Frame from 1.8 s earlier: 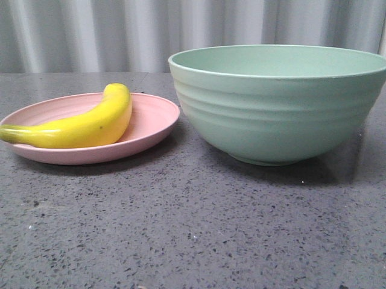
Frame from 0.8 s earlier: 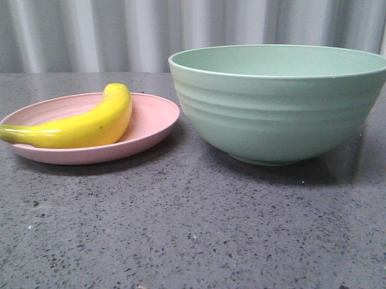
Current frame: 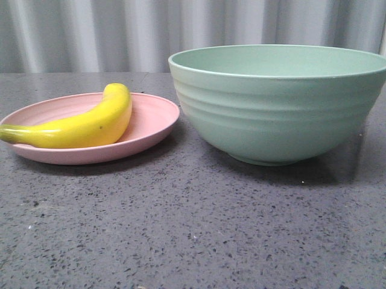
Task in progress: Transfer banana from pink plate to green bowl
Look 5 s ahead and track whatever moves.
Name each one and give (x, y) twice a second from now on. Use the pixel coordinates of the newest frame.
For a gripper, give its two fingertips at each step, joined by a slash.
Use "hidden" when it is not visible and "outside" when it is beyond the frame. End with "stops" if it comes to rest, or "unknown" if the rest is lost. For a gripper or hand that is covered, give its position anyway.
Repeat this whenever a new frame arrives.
yellow banana: (83, 125) (83, 125) (83, 125) (83, 125) (83, 125) (83, 125) (83, 125) (83, 125) (86, 119) (114, 80) (174, 21)
black robot gripper: outside outside outside outside outside outside outside (108, 120)/(62, 111) (120, 134)/(79, 118) (150, 93)/(116, 75) (224, 28)/(203, 12)

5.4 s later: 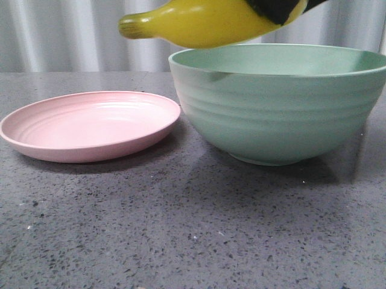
yellow banana: (217, 20) (217, 19) (244, 19) (292, 53) (292, 67) (290, 75) stops
black robot gripper: (281, 24)/(303, 12) (282, 22)/(303, 10) outside (331, 13)/(273, 6) (338, 5)/(308, 0) outside outside outside outside outside outside

